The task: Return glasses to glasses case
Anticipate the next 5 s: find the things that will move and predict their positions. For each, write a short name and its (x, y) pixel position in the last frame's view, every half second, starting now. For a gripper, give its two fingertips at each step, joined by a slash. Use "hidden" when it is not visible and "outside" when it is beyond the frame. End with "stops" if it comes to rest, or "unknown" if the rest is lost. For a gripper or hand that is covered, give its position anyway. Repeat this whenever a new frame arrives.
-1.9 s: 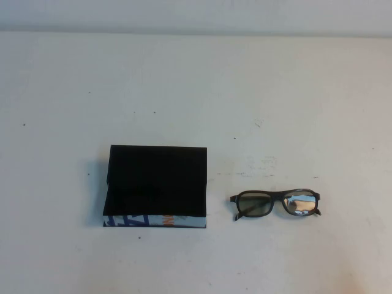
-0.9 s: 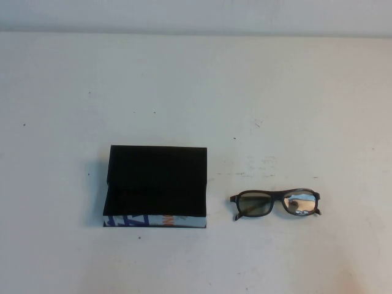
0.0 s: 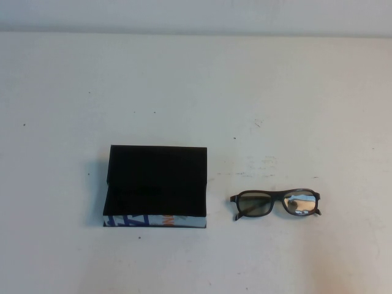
black-framed glasses: (276, 203) (276, 203) (276, 203) (276, 203) (275, 203) (275, 203) (274, 201) (275, 200) (272, 199) (211, 187) (164, 187)
robot's right gripper: outside (387, 244)/(387, 244) (341, 243)/(341, 243) (275, 203)/(275, 201) (284, 192)/(281, 171) (278, 198)/(274, 177) (274, 204)/(269, 185) (275, 205)/(272, 190) (281, 206)/(281, 202) (205, 174)/(204, 170) (151, 192)/(151, 188)

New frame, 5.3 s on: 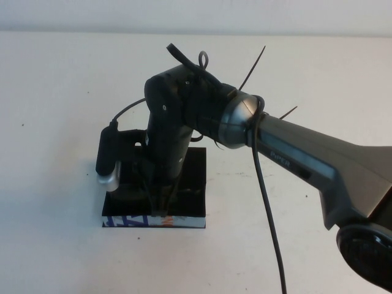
robot's left gripper: outside outside outside outside outside outside outside (50, 256)/(50, 256) (113, 233)/(113, 233) (162, 233)/(162, 233) (165, 223)/(165, 223)
robot's right gripper: (153, 199)/(153, 195) (157, 202)/(157, 198) (157, 207)/(157, 196) (157, 179)/(159, 162) (215, 147)/(215, 147) (211, 142)/(211, 142) (205, 143)/(205, 143) (207, 140)/(207, 140) (214, 127)/(214, 127) (202, 117)/(202, 117) (190, 121)/(190, 121)

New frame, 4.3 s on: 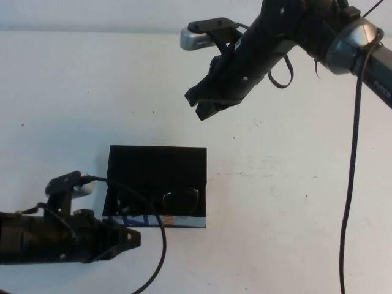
black glasses case with printed side: (156, 186) (157, 185) (158, 183) (159, 182) (158, 187) (156, 197) stops
robot's left gripper: (150, 238)/(150, 238) (165, 223)/(165, 223) (166, 223)/(166, 223) (166, 223)/(166, 223) (166, 223)/(166, 223) (148, 230)/(148, 230) (113, 198)/(113, 198) (21, 160)/(21, 160) outside outside outside
robot's right gripper: (202, 114)/(202, 114) (195, 117)/(195, 117) (184, 136)/(184, 136) (179, 141)/(179, 141) (161, 155)/(161, 155) (170, 189)/(170, 189) (176, 199)/(176, 199) (175, 150)/(175, 150) (263, 160)/(263, 160) (359, 254)/(359, 254) outside

